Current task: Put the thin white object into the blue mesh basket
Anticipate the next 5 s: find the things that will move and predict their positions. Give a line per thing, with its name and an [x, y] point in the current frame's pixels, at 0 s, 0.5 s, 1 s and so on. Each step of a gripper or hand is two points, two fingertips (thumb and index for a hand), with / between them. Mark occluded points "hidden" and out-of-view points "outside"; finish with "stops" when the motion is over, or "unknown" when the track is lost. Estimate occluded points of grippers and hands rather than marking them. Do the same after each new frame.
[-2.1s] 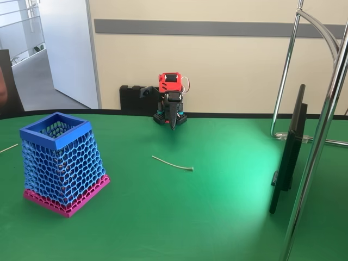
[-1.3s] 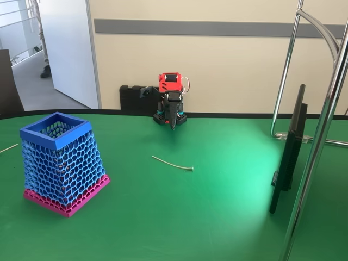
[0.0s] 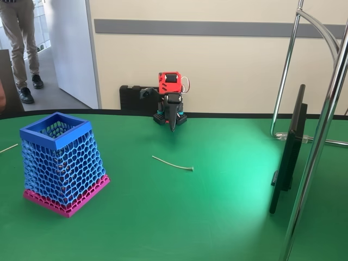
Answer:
grey door: [72, 50] [70, 50] [62, 51] [52, 53] [47, 54] stops
gripper: [173, 132]/[173, 132] [173, 128]/[173, 128] [174, 130]/[174, 130] [176, 139]/[176, 139] [183, 151]/[182, 152] [183, 156]/[181, 159] [186, 160]/[184, 166] [188, 163]/[186, 169] [189, 165]/[187, 172] [190, 167]/[189, 172] [191, 166]/[191, 167]

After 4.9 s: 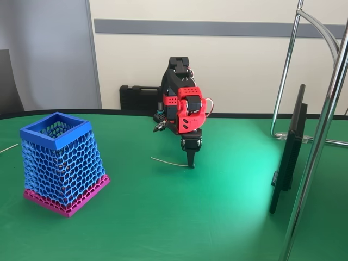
thin white flexible stick: [173, 163] [174, 162] [155, 137] [135, 112] [106, 88] [73, 105] [67, 129] hidden hidden hidden hidden
human hand: outside outside outside outside [133, 23]/[131, 29] outside [343, 31]/[339, 38] outside outside outside outside
gripper: [191, 166]/[190, 168] [191, 166]/[191, 166] [186, 153]/[186, 154] [178, 127]/[178, 127] [128, 88]/[128, 87] [81, 102]/[81, 101] [69, 126]/[58, 118] [83, 108]/[64, 96] [157, 100]/[157, 100] [169, 114]/[169, 114] [169, 131]/[169, 131]

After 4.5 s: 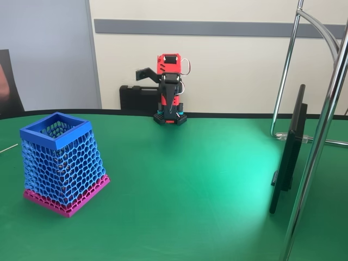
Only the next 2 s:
gripper: [169, 114]/[169, 114] [169, 131]/[169, 131] stops

